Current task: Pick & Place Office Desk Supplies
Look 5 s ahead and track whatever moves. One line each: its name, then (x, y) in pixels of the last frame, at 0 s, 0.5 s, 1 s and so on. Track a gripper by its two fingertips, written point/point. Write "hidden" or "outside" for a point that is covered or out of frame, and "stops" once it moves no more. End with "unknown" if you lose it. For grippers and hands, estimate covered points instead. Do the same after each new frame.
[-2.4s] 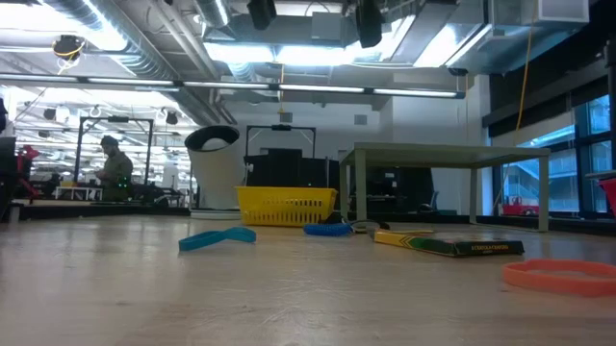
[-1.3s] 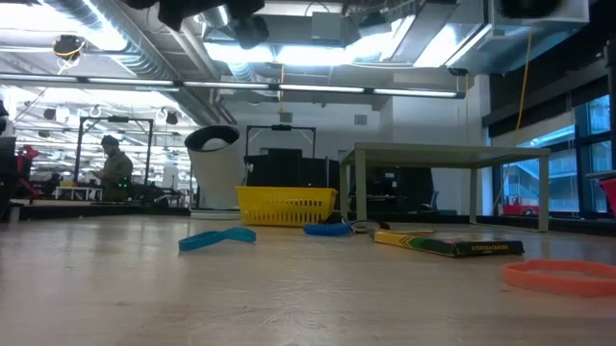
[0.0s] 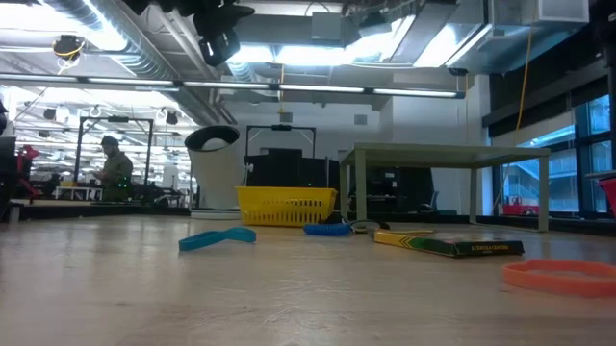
yellow crayon box: (446, 243) (446, 243) (446, 243) (446, 243) (446, 243) (446, 243) (443, 243) (438, 237) (432, 223) (386, 187) (312, 140)
robot's left gripper: (249, 6)/outside (248, 7)/outside (236, 20)/outside (225, 24)/outside (181, 15)/outside (155, 10)/outside (153, 11)/outside (154, 11)/outside (154, 12)/outside (154, 12)/outside (150, 1)/outside
robot's right gripper: outside outside (564, 72)/(559, 86) (416, 157)/(413, 162) (396, 200)/(393, 202) (396, 226)/(393, 226) (405, 238)/(398, 238) (402, 238)/(402, 238) (392, 194)/(392, 194) (392, 137)/(392, 137) (318, 86)/(318, 86)

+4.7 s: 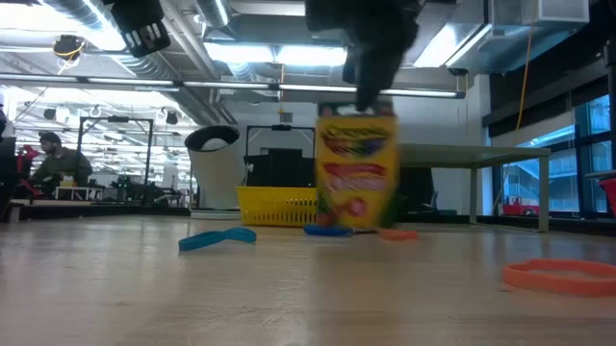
yellow crayon box: (356, 167) (282, 121) (268, 122) (262, 132) (268, 153) (269, 166) (266, 169) (267, 172) (280, 168) stops
robot's left gripper: (154, 12)/outside outside outside outside outside stops
robot's right gripper: (361, 111)/(361, 111) (298, 82)/(298, 82) (272, 69)/(272, 69) (264, 102)/(264, 102) (268, 108)/(268, 108) (274, 135)/(274, 135) (270, 126)/(270, 126) (292, 152)/(292, 152) (302, 139)/(302, 139) (308, 144)/(308, 144) (294, 139)/(302, 144)

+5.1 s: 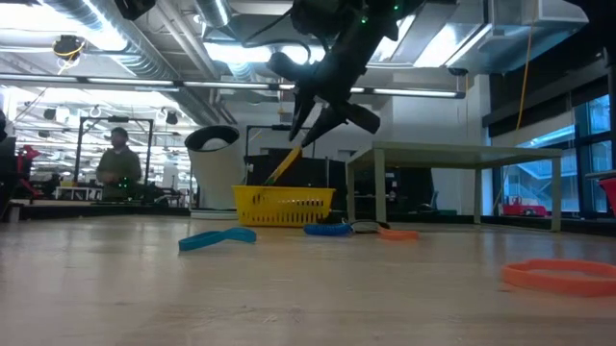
blue coiled band: (327, 230) (327, 230) (327, 230) (327, 230) (327, 230) (327, 230) (342, 231) (337, 217) (301, 113) hidden hidden
robot's right gripper: (292, 139)/(303, 145) (295, 142)/(307, 147) (298, 134)/(306, 138) (278, 108)/(285, 115) (307, 177)/(309, 178) (316, 204)/(318, 203) (344, 237)/(346, 235) (347, 244)/(347, 244) (308, 103)/(308, 103) outside outside

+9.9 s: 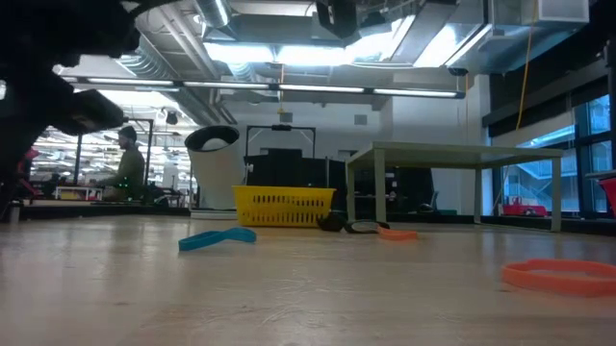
orange wristband: hidden hidden (2, 251) (86, 164) (170, 77) hidden hidden hidden hidden (283, 4) (391, 7)
robot's left gripper: outside outside outside outside (176, 56)/(176, 56) outside outside outside outside outside outside

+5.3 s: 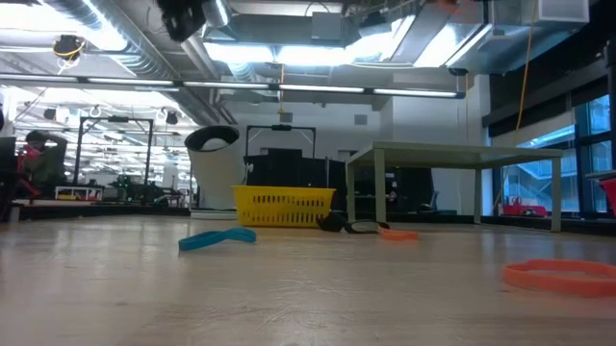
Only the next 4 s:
teal wristband: (218, 238) (218, 238) (218, 238) (218, 238) (218, 238) (213, 239) (212, 211) (224, 140) (234, 84)
robot's left gripper: outside (207, 68)/(197, 42) (207, 135)/(197, 117) (204, 149)/(194, 132) (211, 177)/(203, 160) (213, 236)/(205, 235) (200, 247)/(199, 247) (218, 189)/(218, 189) (268, 51)/(268, 51)

